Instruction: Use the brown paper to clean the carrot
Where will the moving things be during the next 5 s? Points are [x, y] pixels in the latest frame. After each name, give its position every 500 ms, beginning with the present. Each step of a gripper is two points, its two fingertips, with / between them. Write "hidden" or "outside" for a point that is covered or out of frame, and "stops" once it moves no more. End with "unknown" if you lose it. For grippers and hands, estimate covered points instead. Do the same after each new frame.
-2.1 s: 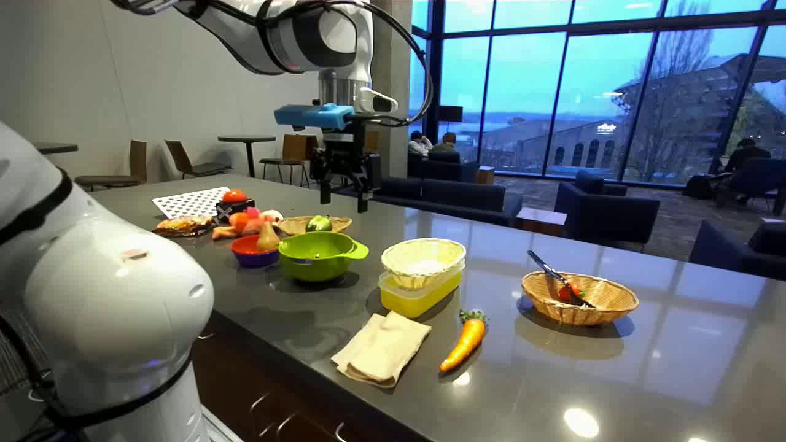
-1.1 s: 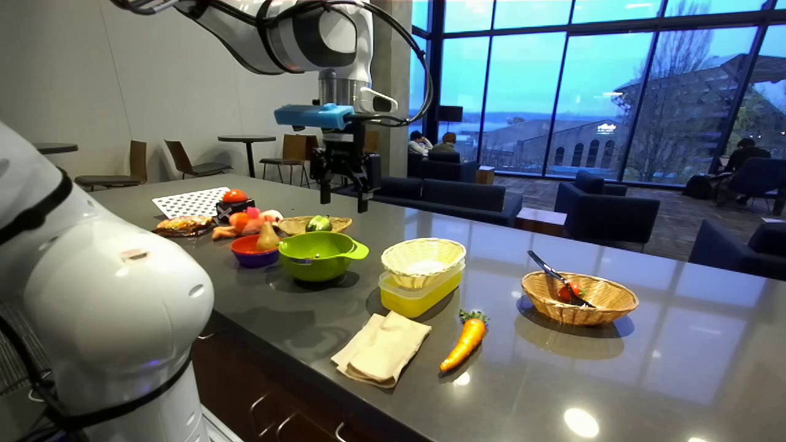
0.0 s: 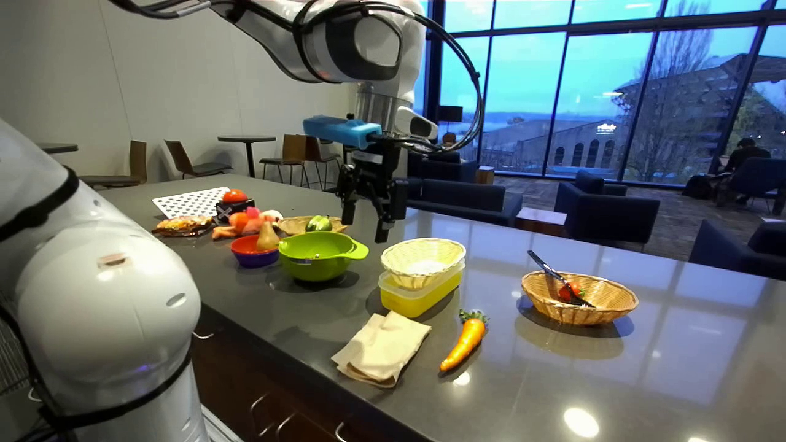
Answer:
gripper: [381, 242]/[349, 226] [395, 265]/[364, 247] [392, 295]/[364, 273] [396, 321]/[371, 294] [398, 344]/[376, 313] [397, 352]/[376, 321] [407, 355]/[385, 324] [419, 355]/[393, 325] [424, 352]/[397, 323] [426, 353]/[397, 323] [430, 356]/[400, 326]

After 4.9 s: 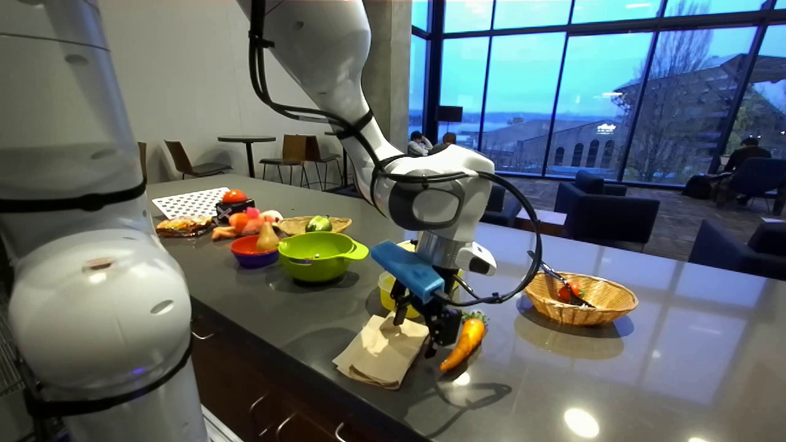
brown paper napkin: [383, 350] [383, 349] [379, 341] [380, 339] [384, 333] [399, 326] [421, 321] [436, 320] [451, 319] [453, 324] [450, 318]
gripper: [429, 356]/[400, 326] [426, 356]/[403, 333] [419, 347]/[413, 342] [416, 343]/[416, 343] [412, 325]/[411, 325] [425, 309]/[425, 309] [450, 296]/[450, 296] [465, 293]/[465, 293] [478, 299]/[478, 299] [482, 317]/[482, 317] [481, 326]/[481, 326]

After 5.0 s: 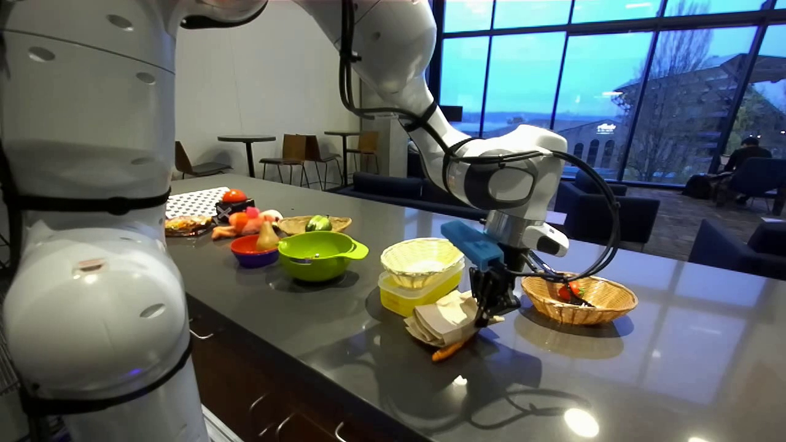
brown paper napkin: [450, 318] [447, 317] [445, 317] [438, 320] [432, 325] [426, 328] [420, 327] [412, 326] [402, 323] [400, 323] [407, 322]
orange toy carrot: [463, 336] [462, 336] [461, 336] [457, 337] [452, 333] [448, 330] stops
gripper: [481, 326]/[481, 326] [484, 319]/[484, 319] [473, 318]/[473, 318] [464, 330]/[464, 330] [459, 343]/[459, 343] [450, 349]/[449, 349] [445, 342]/[444, 342] [439, 330]/[439, 330] [423, 335]/[423, 335] [423, 334]/[423, 334] [433, 327]/[433, 326]

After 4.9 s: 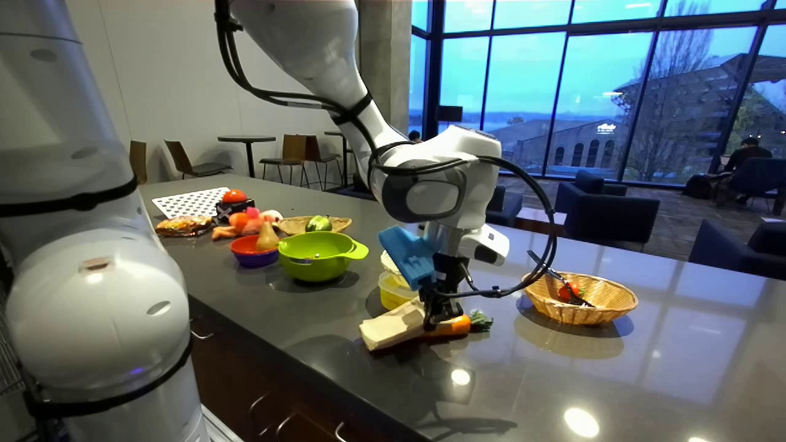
brown paper napkin: [404, 324] [416, 318] [428, 319] [445, 317] [450, 315] [441, 315] [429, 316] [421, 316] [415, 317] [423, 317] [438, 312]
gripper: [430, 329]/[430, 329] [444, 320]/[444, 319] [458, 319]/[458, 319] [473, 319]/[473, 319] [477, 321]/[476, 320] [465, 327]/[465, 327] [450, 330]/[450, 330] [432, 331]/[432, 330] [432, 329]/[432, 329] [448, 326]/[448, 325] [465, 316]/[465, 315]

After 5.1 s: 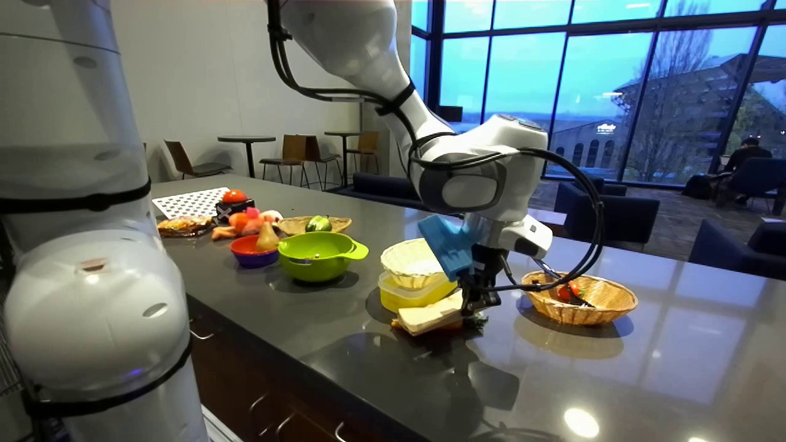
brown paper napkin: [440, 312] [456, 306] [456, 306] [444, 310] [432, 314] [418, 317] [402, 319] [388, 313] [390, 313] [399, 318] [413, 324]
orange toy carrot: [440, 322] [440, 322] [440, 322] [431, 322] [423, 322] [413, 321] [401, 320] stops
gripper: [467, 314]/[467, 314] [481, 307]/[481, 307] [481, 306]/[481, 306] [466, 313]/[466, 313] [445, 320]/[445, 320] [425, 326]/[424, 325] [406, 330]/[406, 330] [397, 330]/[397, 330] [405, 326]/[405, 326] [417, 335]/[417, 335] [437, 335]/[437, 334]

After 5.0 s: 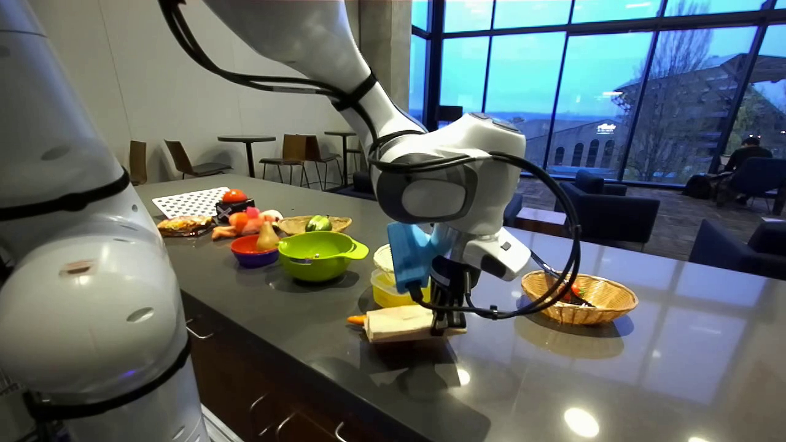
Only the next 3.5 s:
brown paper napkin: [413, 324] [428, 333] [433, 335] [435, 335] stops
gripper: [437, 335]/[437, 334] [455, 342]/[455, 341] [464, 351]/[464, 350] [465, 354]/[465, 353] [466, 352]/[466, 352] [470, 355]/[467, 344] [470, 349]/[459, 319] [444, 307]/[426, 272]

